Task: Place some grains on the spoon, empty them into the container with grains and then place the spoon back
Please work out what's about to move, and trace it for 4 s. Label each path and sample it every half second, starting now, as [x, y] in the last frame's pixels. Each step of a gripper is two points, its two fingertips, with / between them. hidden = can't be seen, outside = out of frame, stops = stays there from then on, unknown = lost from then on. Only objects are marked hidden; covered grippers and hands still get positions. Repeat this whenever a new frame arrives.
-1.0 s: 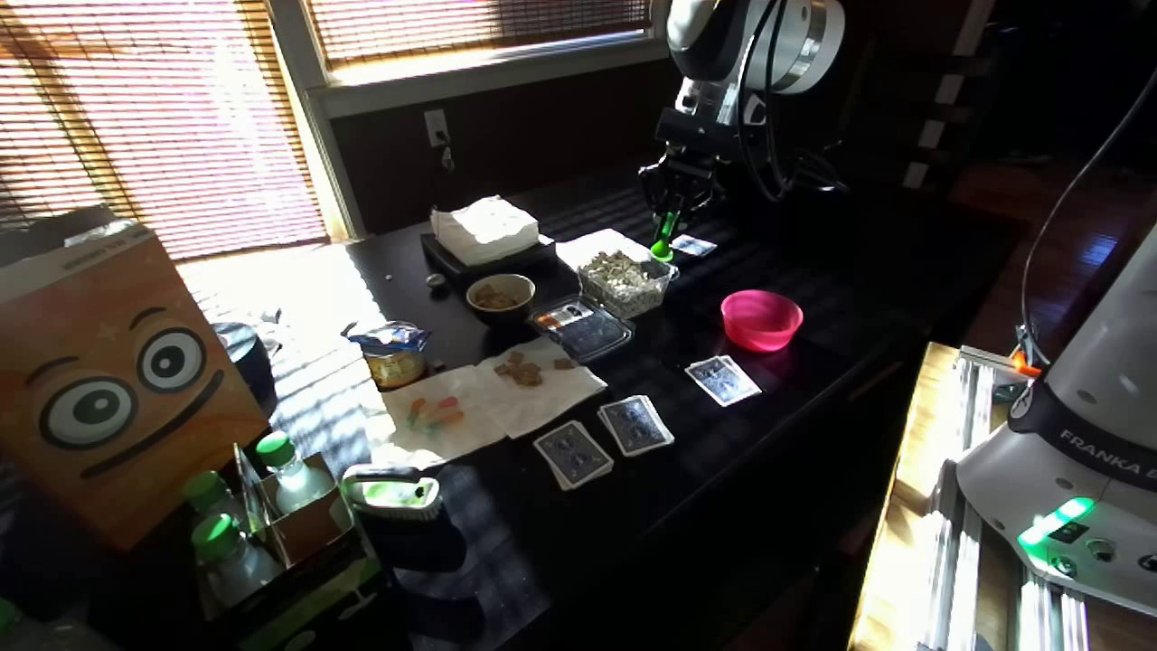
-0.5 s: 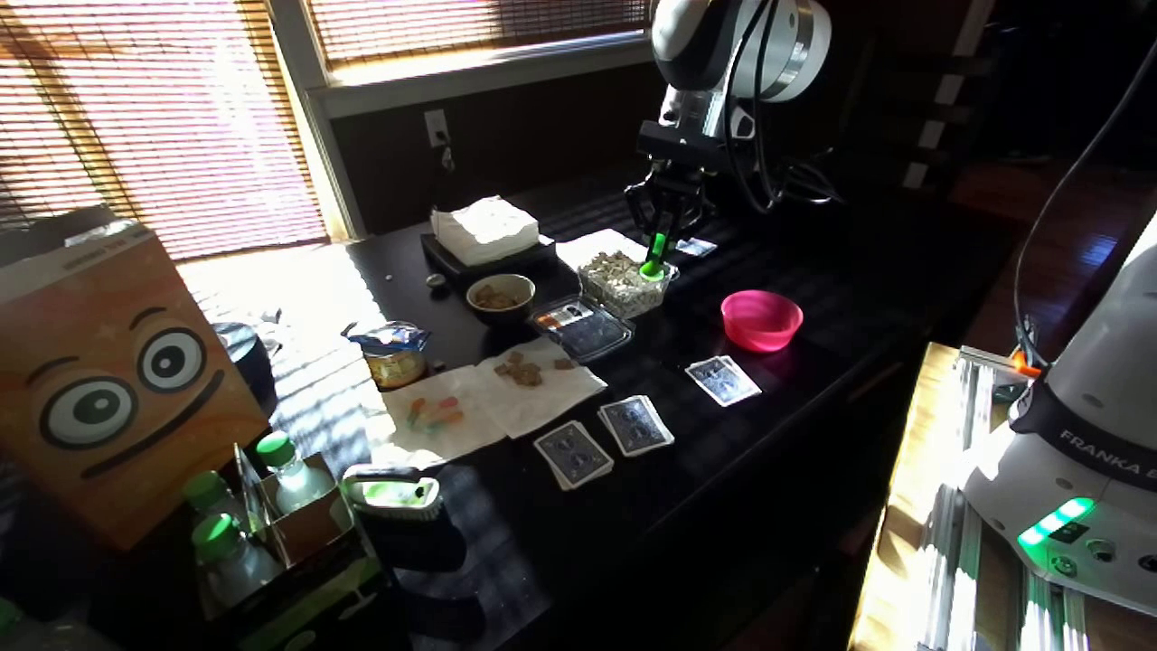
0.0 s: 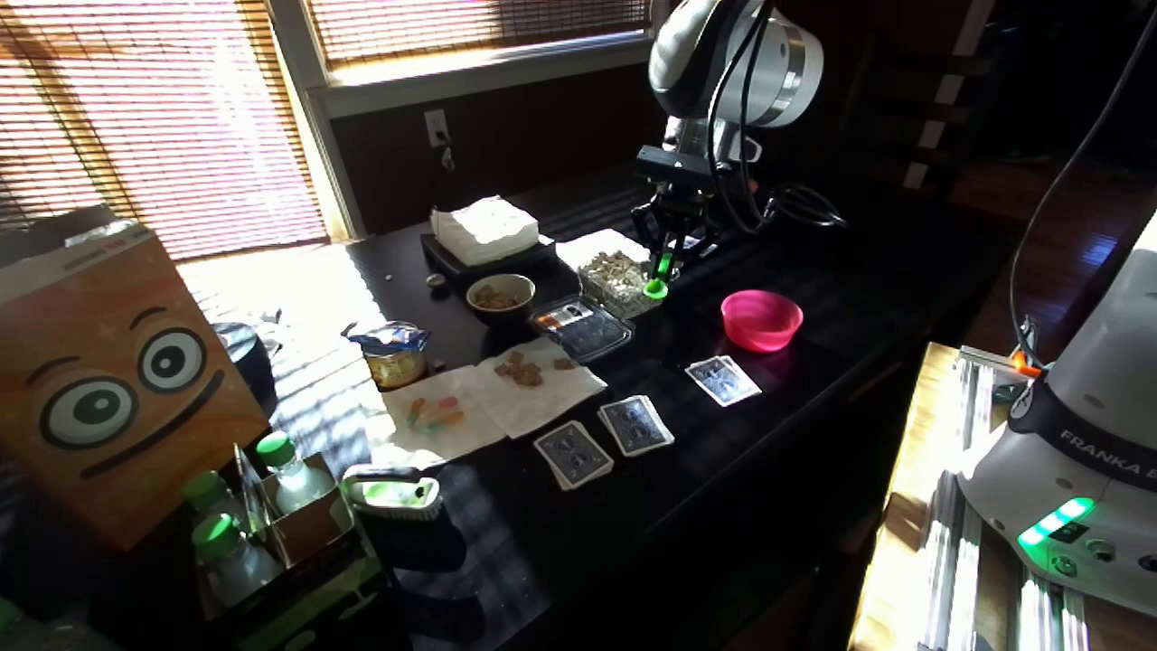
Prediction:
green plastic spoon: [660, 277] [664, 298] [668, 314] [669, 324] [669, 336] stops
gripper: [665, 279]/[656, 277] [670, 300]/[661, 297] [675, 316]/[666, 313] [676, 323]/[667, 320] [679, 331]/[662, 325] [691, 329]/[648, 315] [689, 303]/[637, 286] [697, 253]/[641, 245] [694, 228]/[639, 228]

